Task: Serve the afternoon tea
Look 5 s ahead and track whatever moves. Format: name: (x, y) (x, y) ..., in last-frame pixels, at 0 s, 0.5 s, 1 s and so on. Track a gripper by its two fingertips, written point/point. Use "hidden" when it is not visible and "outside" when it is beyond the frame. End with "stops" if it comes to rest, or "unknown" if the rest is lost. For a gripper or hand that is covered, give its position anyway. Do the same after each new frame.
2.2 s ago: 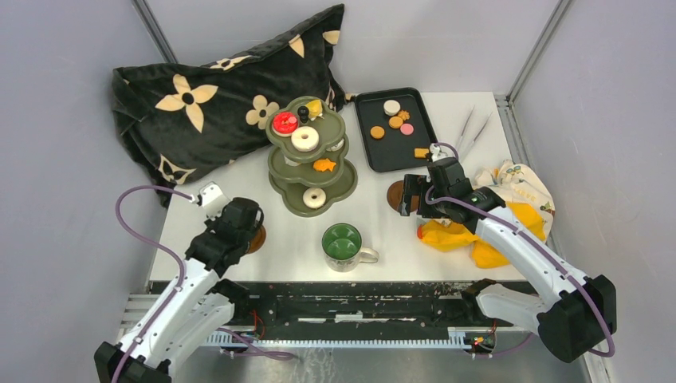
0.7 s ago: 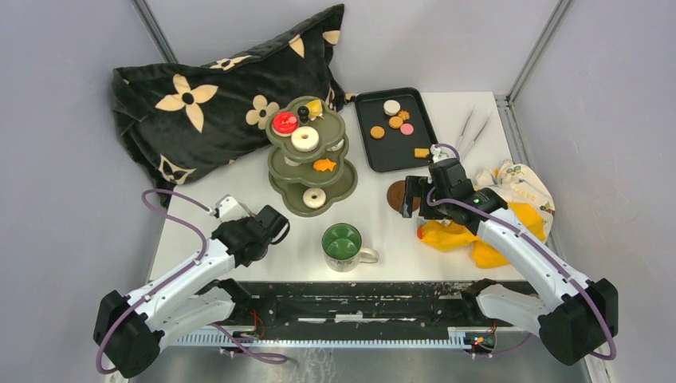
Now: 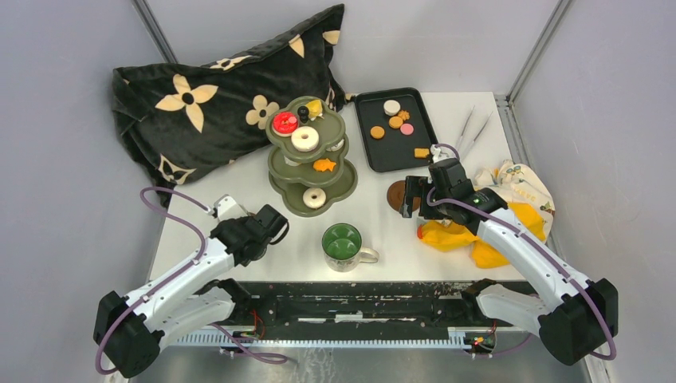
round brown coaster: (404, 196) (404, 196) (404, 196) (404, 196) (403, 195) (391, 202) (370, 223) (357, 224) (345, 222) (341, 224) (339, 225)
small black cup: (270, 224) (264, 225) (255, 226) (246, 226) stops
robot's left gripper: (249, 241)/(253, 238) (247, 241)/(254, 235) (246, 234)/(261, 220) (245, 215)/(265, 199) (246, 203)/(269, 189) (248, 197)/(271, 184) stops
robot's right gripper: (401, 210)/(430, 211) (402, 210)/(431, 211) (403, 213)/(432, 214) (408, 211)/(410, 211) (404, 199)/(405, 199) (398, 199)/(398, 199) (371, 235)/(372, 235) (376, 230)/(377, 230) (337, 229)/(338, 229) (340, 233)/(345, 232) (365, 231)/(390, 222)

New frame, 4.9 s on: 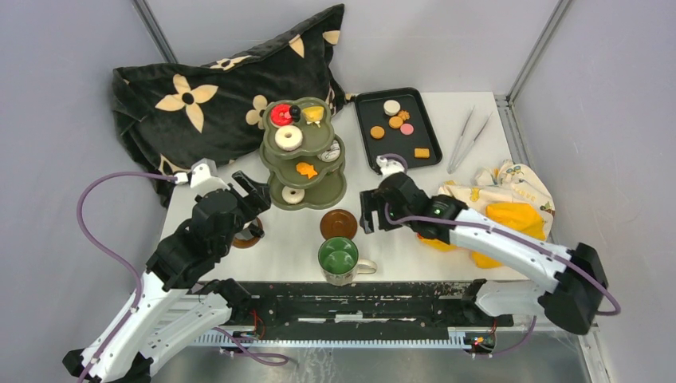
mug with green interior: (340, 260) (339, 261) (339, 261) (343, 254) (356, 236) (339, 210) (338, 216) (327, 220) (307, 224) (301, 230) (300, 228)
round brown coaster: (339, 225) (339, 225) (339, 225) (339, 225) (339, 225) (338, 227) (337, 228) (327, 229) (307, 229) (299, 230) (299, 230)
robot's left gripper: (244, 198)/(268, 185) (239, 198)/(266, 187) (234, 207)/(260, 196) (236, 208)/(263, 198) (236, 210)/(262, 200) (241, 210)/(267, 200) (238, 210)/(263, 199) (233, 210)/(258, 199) stops
robot's right gripper: (361, 223)/(386, 216) (372, 275)/(391, 258) (363, 282)/(377, 259) (362, 274)/(365, 268) (381, 254)/(383, 251) (357, 232)/(360, 229) (352, 242)/(356, 240) (344, 243)/(347, 241) (317, 251)/(320, 249) (317, 251)/(320, 249) (315, 246)/(318, 244)

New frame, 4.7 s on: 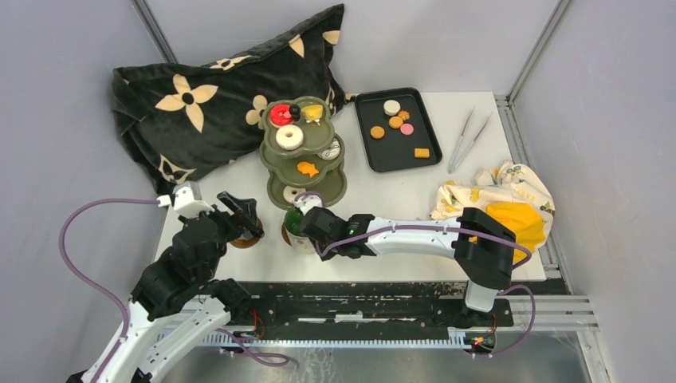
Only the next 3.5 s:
robot's right gripper: (318, 249)/(321, 247) (314, 246)/(317, 243) (314, 245)/(317, 242) (314, 244)/(317, 241) (313, 241)/(316, 239) (312, 240)/(315, 237) (310, 241)/(314, 238) (302, 230)/(328, 212)

